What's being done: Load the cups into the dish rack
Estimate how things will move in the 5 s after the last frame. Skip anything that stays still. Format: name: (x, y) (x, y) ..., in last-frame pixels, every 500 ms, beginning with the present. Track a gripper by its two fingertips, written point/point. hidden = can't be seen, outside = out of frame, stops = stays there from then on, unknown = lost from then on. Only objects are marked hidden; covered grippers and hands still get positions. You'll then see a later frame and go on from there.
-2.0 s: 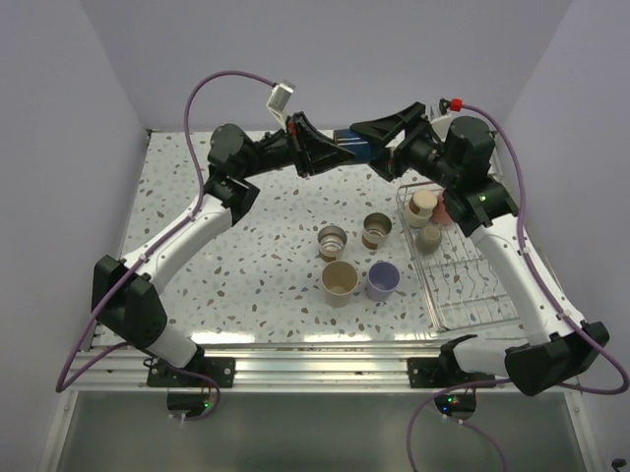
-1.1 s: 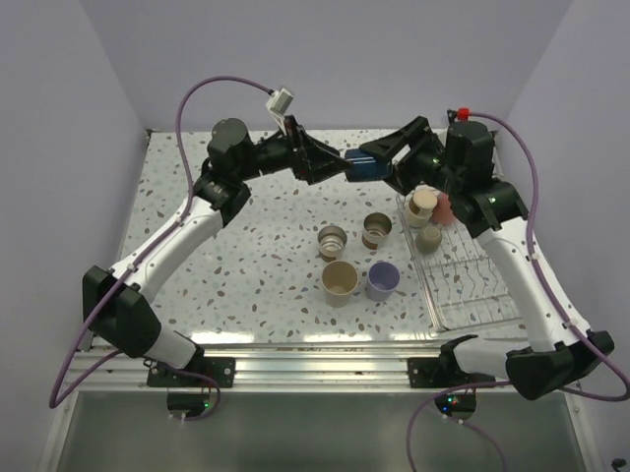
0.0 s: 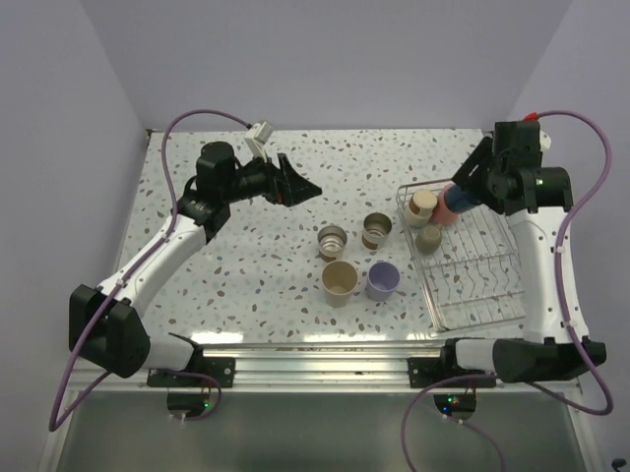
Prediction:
dark blue mug: (462, 198) (469, 219) (465, 228) (462, 236) stops
cream cup with brown band: (332, 242) (332, 242) (332, 242) (332, 242) (332, 242) (332, 242) (332, 242) (332, 242) (332, 242) (328, 236) (325, 153)
robot's left gripper: (303, 183)/(320, 189) (302, 189)/(319, 195) (301, 189)/(318, 196) (300, 187)/(319, 194) (301, 186)/(320, 194) (301, 188)/(320, 195) (302, 190)/(320, 197) (298, 196)/(318, 202) (300, 228)/(324, 232) (316, 235)/(317, 235) (316, 146)/(317, 146)
robot's right gripper: (460, 180)/(485, 197) (465, 205)/(488, 220) (459, 222)/(481, 236) (459, 226)/(478, 239) (459, 223)/(477, 238) (458, 224)/(478, 241) (456, 226)/(480, 247) (464, 195)/(490, 220) (469, 184)/(495, 215) (459, 204)/(487, 233) (419, 135)/(427, 166)

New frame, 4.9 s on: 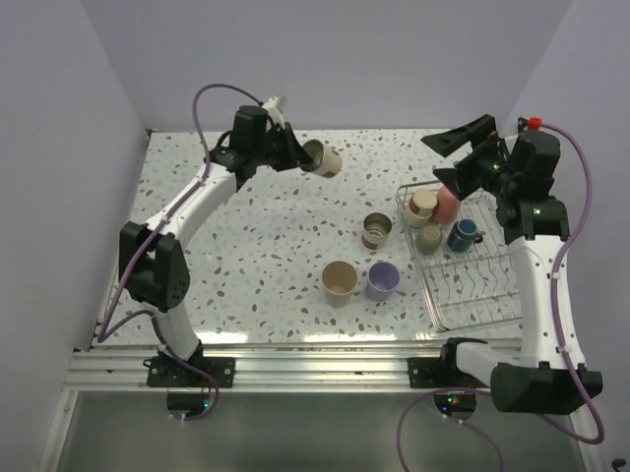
cream cup with brown band: (322, 158) (345, 115) (348, 114) (350, 114) (349, 121) (382, 136) (444, 160) (487, 183) (487, 198) (485, 204) (484, 208)
robot's left gripper: (313, 161)/(314, 161) (342, 114)/(342, 114) (345, 116)/(345, 116) (349, 114)/(349, 114) (353, 130)/(360, 128) (326, 151)/(342, 151) (287, 181)/(313, 182) (279, 197)/(307, 201) (279, 205)/(307, 210) (279, 210)/(307, 214) (282, 210)/(309, 214)
robot's right gripper: (425, 139)/(436, 170) (373, 108)/(372, 137) (365, 95)/(363, 123) (364, 99)/(366, 120) (357, 108)/(361, 127) (401, 112)/(410, 131) (458, 135)/(480, 152) (496, 159)/(521, 174) (488, 180)/(510, 194) (483, 190)/(504, 202) (486, 191)/(506, 203)

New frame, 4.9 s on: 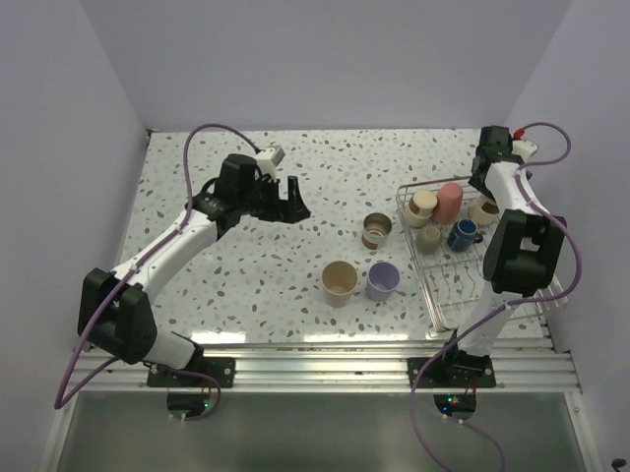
tall beige tumbler: (340, 283) (340, 283) (340, 283) (340, 283) (340, 283) (342, 267) (325, 168) (337, 132) (339, 126) (338, 126) (371, 134)
robot's left gripper: (281, 210)/(309, 214) (283, 210)/(310, 213) (280, 216)/(307, 220) (298, 244)/(325, 253) (311, 264)/(336, 275) (330, 257)/(331, 257) (313, 159)/(314, 159) (321, 129)/(321, 128) (324, 121)/(324, 121) (324, 121)/(325, 121) (310, 149)/(326, 143)
robot's right gripper: (486, 190)/(506, 203) (481, 189)/(504, 204) (485, 176)/(513, 196) (497, 146)/(527, 174) (463, 184)/(496, 209) (445, 182)/(479, 205) (380, 134)/(391, 160) (366, 110)/(364, 138) (357, 112)/(355, 140) (356, 110)/(353, 132) (380, 117)/(380, 139)

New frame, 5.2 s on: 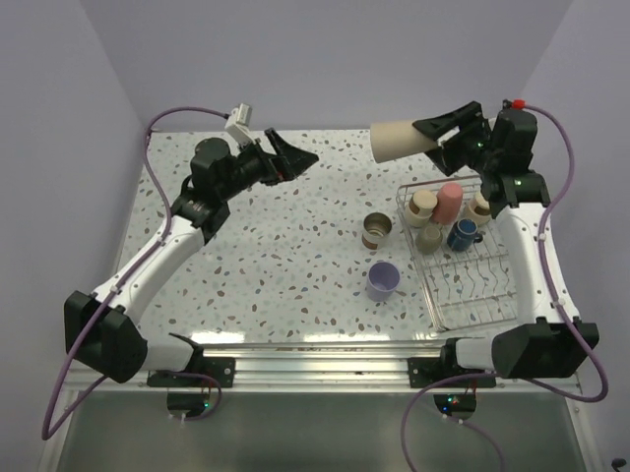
tall beige tumbler: (403, 140) (485, 179) (506, 212) (503, 227) (506, 235) (508, 232) (504, 216) (501, 214) (500, 223) (497, 232) (496, 233)
robot's left gripper: (295, 161)/(316, 156) (280, 190)/(307, 187) (275, 200)/(302, 201) (275, 200)/(302, 202) (277, 209)/(303, 211) (278, 208)/(304, 209) (279, 207)/(306, 208) (280, 208)/(307, 209) (279, 213)/(305, 214) stops
robot's right gripper: (416, 125)/(424, 147) (494, 154)/(523, 171) (516, 187)/(545, 201) (510, 205)/(535, 221) (516, 212)/(538, 229) (518, 212)/(539, 227) (518, 178)/(538, 196) (507, 199)/(527, 216) (512, 200)/(532, 217) (508, 208)/(527, 224) (503, 206)/(528, 227)

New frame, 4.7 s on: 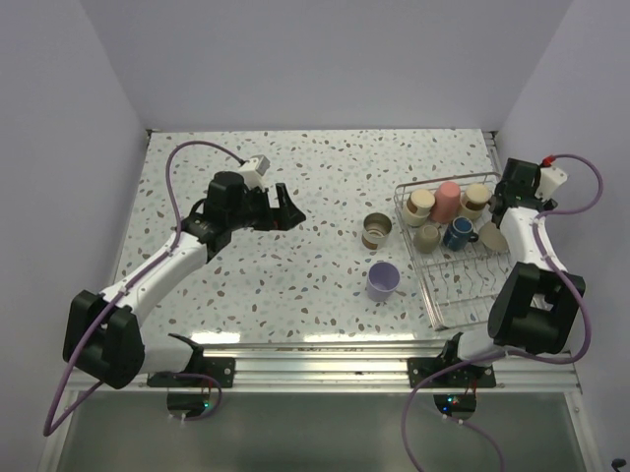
cream cup with brown band: (376, 230) (376, 230) (376, 230) (376, 230) (375, 230) (372, 228) (352, 192) (345, 148) (351, 130) (354, 130) (371, 138)
robot's left gripper: (277, 215)/(304, 216) (277, 216)/(304, 217) (286, 209)/(313, 211) (342, 193)/(367, 199) (346, 215)/(370, 222) (366, 229)/(366, 229) (336, 197)/(336, 197) (344, 131)/(344, 131) (343, 127)/(343, 126) (349, 130)/(349, 130) (352, 136)/(351, 134)
robot's right gripper: (507, 207)/(527, 224) (500, 206)/(527, 230) (514, 173)/(542, 201) (449, 169)/(484, 193) (457, 212)/(494, 235) (451, 220)/(490, 240) (398, 179)/(422, 198) (384, 126)/(386, 150) (373, 122)/(374, 146) (362, 119)/(365, 143) (367, 126)/(372, 145)

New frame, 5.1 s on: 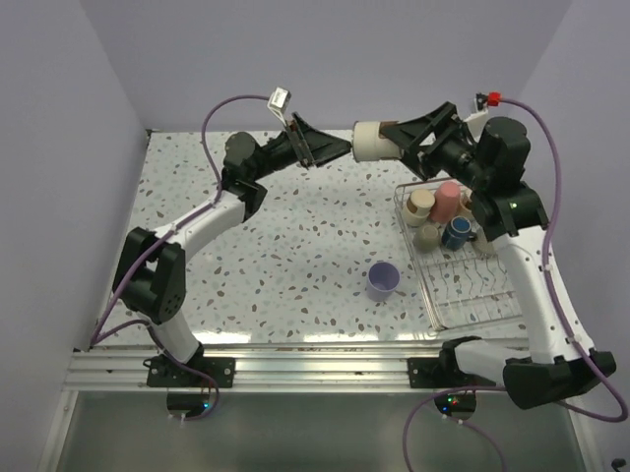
cream cup with brown band: (377, 141) (452, 211) (457, 269) (455, 304) stops
robot's left gripper: (350, 148)/(351, 144) (321, 194)/(339, 192) (317, 206)/(336, 204) (314, 219)/(332, 217) (313, 221)/(331, 219) (312, 221)/(329, 220) (312, 221)/(329, 220) (312, 222)/(330, 221) (329, 225)/(349, 229) (357, 256)/(377, 265) (375, 268)/(379, 270)
robot's right gripper: (385, 130)/(394, 149) (455, 198)/(484, 212) (450, 255)/(480, 266) (447, 289)/(476, 302) (449, 291)/(476, 306) (449, 294)/(476, 308) (449, 295)/(476, 307) (443, 293)/(480, 309) (447, 242)/(484, 263) (449, 229)/(487, 252) (450, 232)/(489, 252)

